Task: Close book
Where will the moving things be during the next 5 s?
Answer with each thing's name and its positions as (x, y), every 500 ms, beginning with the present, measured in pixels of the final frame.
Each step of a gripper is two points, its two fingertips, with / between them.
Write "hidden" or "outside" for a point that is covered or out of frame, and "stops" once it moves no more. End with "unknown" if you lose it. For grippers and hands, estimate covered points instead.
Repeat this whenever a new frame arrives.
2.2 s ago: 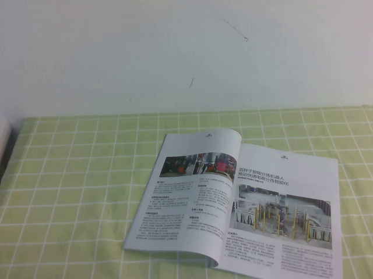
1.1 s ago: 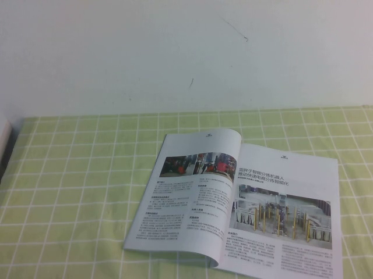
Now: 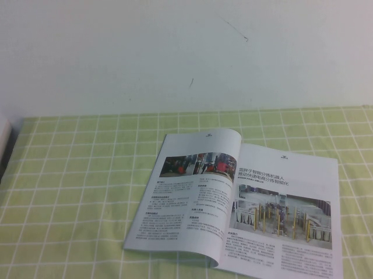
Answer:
magazine: (235, 206) (235, 206) (235, 206) (235, 206) (235, 206) (235, 206) (235, 206) (246, 207) (268, 210) (281, 210) (282, 215)
left gripper: outside outside outside (61, 177)/(67, 205) (139, 169)/(142, 180) (159, 168)/(157, 175) (159, 175)/(158, 181) (180, 192)/(178, 198) (234, 200)/(230, 209) (298, 185)/(292, 199) (272, 167)/(263, 189)
right gripper: outside outside outside outside (318, 210)/(321, 219) (308, 243)/(311, 252) (308, 246)/(312, 255) (308, 246)/(312, 255) (315, 241)/(319, 250) (330, 230)/(336, 239) outside

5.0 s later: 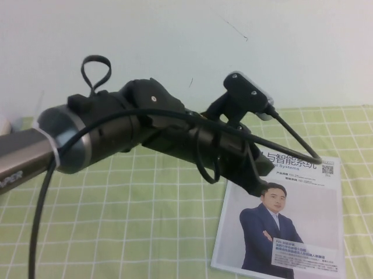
left gripper: (272, 167)/(263, 189) (129, 113)/(138, 133) (76, 102)/(91, 155) (71, 93)/(90, 158) (103, 69)/(115, 166) (87, 121)/(81, 229) (78, 193)/(65, 273) outside outside outside outside

